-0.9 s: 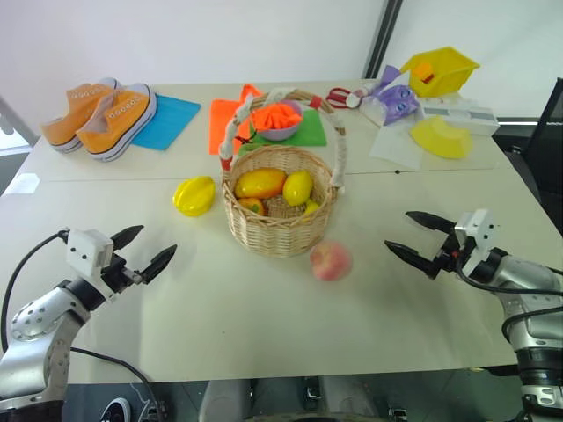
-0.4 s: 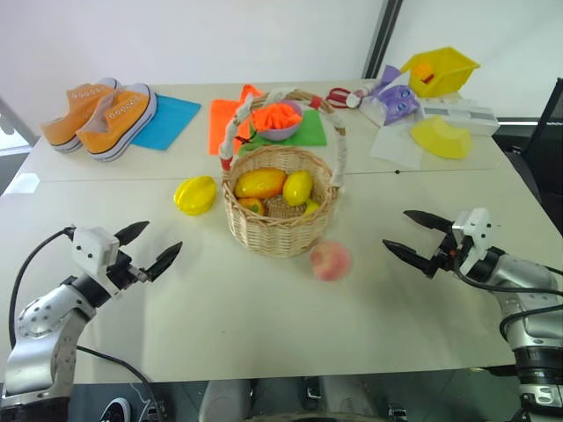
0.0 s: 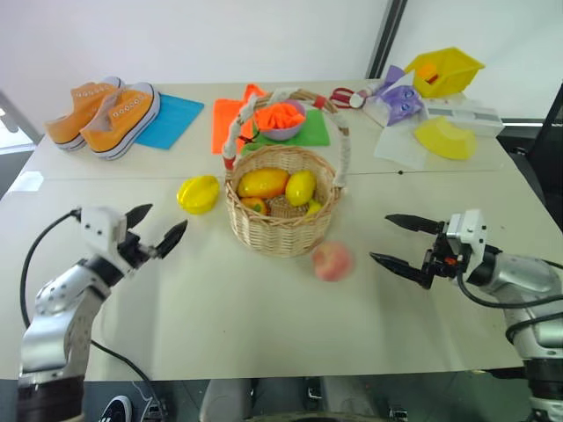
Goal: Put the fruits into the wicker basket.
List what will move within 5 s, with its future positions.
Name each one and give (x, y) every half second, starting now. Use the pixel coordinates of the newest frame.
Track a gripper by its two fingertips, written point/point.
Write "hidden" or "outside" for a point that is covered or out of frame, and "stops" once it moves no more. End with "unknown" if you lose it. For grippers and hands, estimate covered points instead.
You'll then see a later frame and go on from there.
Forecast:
yellow starfruit: (195, 195) (195, 195) (194, 195) (175, 203) (258, 182) (281, 198) (287, 203) (288, 203) (284, 204) (280, 204) (275, 204)
pink peach: (331, 261) (331, 261) (331, 261) (331, 261) (331, 261) (331, 261) (334, 261) (336, 257) (299, 198) (263, 175) (250, 180)
left gripper: (153, 204)/(187, 220) (174, 182)/(209, 197) (179, 183)/(209, 196) (157, 188)/(185, 206) (231, 166)/(262, 186) (252, 169)/(278, 199) (219, 234)/(234, 279) (216, 251)/(229, 302) (200, 220)/(222, 261) (192, 209)/(219, 244) (204, 202)/(230, 239)
right gripper: (384, 217)/(369, 253) (346, 210)/(337, 258) (346, 200)/(333, 250) (347, 196)/(334, 244) (346, 201)/(334, 249) (338, 213)/(329, 261) (328, 230)/(322, 276) (334, 234)/(328, 274) (302, 177)/(288, 215) (304, 152)/(287, 195) (353, 152)/(326, 182)

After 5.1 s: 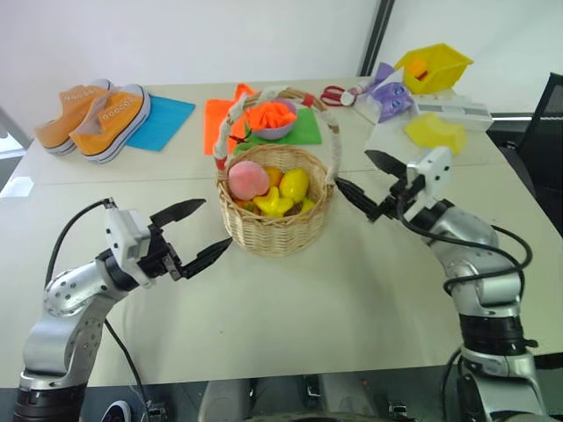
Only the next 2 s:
yellow starfruit: (274, 204) (279, 203) (394, 187) (427, 188) (427, 186)
pink peach: (248, 180) (252, 180) (374, 162) (413, 160) (415, 160)
wicker basket: (281, 186) (281, 185) (406, 171) (443, 176) (445, 175)
left gripper: (207, 200)/(233, 237) (208, 202)/(234, 238) (227, 190)/(252, 226) (243, 186)/(264, 223) (236, 189)/(258, 223)
right gripper: (364, 151)/(334, 178) (343, 152)/(327, 156) (485, 157)/(465, 156) (508, 182)/(498, 179) (478, 180)/(430, 194)

